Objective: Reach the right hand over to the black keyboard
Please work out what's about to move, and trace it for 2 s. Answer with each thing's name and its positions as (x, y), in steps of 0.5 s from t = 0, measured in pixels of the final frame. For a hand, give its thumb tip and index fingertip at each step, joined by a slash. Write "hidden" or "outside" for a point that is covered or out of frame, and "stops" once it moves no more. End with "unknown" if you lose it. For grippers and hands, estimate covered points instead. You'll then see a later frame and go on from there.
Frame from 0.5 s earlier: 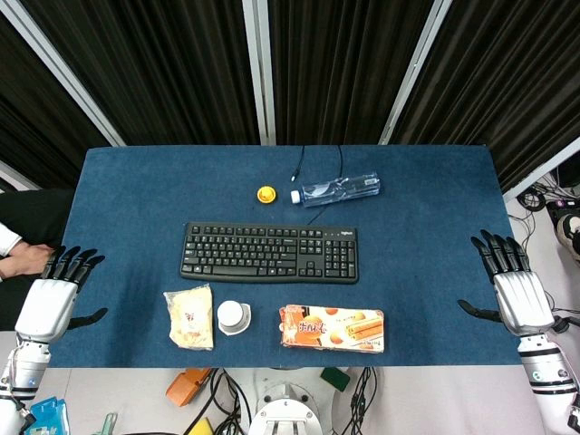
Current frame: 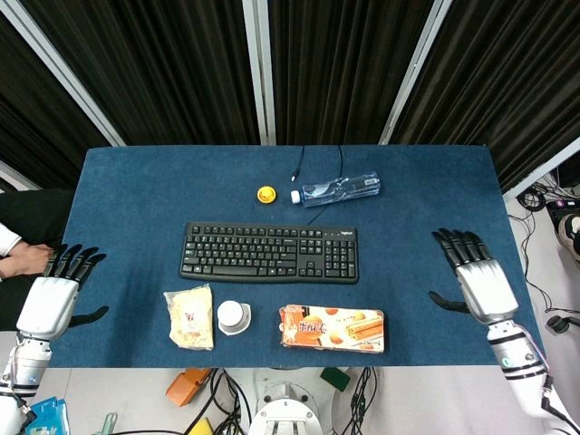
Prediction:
right robot hand: (429, 293)/(432, 233) (353, 266)/(332, 226) (297, 260)/(285, 237) (290, 263)/(275, 241) (291, 263)/(277, 242)

